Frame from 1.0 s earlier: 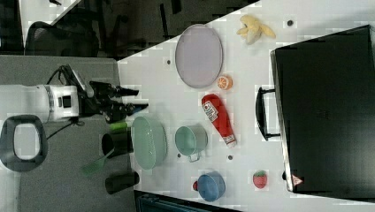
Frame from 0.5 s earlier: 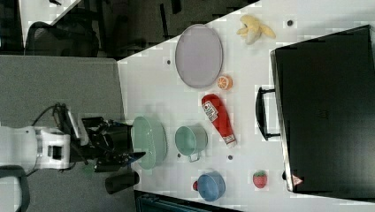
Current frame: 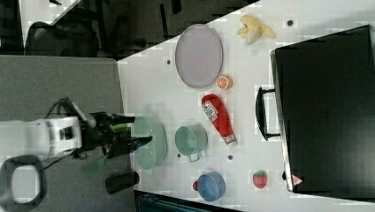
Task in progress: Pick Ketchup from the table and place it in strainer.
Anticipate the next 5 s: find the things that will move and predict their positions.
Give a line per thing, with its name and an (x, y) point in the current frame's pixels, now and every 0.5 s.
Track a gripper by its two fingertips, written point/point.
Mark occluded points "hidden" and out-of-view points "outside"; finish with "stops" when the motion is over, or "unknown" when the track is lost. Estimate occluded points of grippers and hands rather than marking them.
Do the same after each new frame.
red ketchup bottle: (219, 119) (219, 119) (219, 119) (219, 119) (219, 119) (205, 118) (189, 117) (173, 115) (153, 123) (133, 130) (121, 138)
robot gripper: (152, 138)/(135, 119) (176, 127)/(164, 116) (199, 116)/(191, 114) (213, 118)/(205, 116) (226, 121)/(218, 118) (216, 120)/(207, 117) (201, 118)/(192, 116) (186, 117)/(176, 115) (165, 125)/(157, 124) (145, 133)/(138, 132) (132, 141)/(127, 139)

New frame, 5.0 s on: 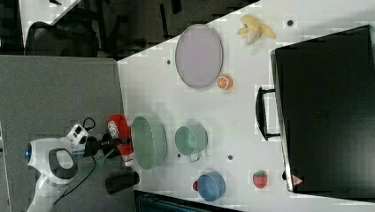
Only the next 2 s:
red ketchup bottle: (121, 139) (130, 140) (138, 140) (145, 140) (149, 139)
robot gripper: (131, 141)/(126, 140) (140, 141)/(134, 140) (134, 139)/(129, 137) (127, 137)/(122, 133) (124, 136)/(118, 131)

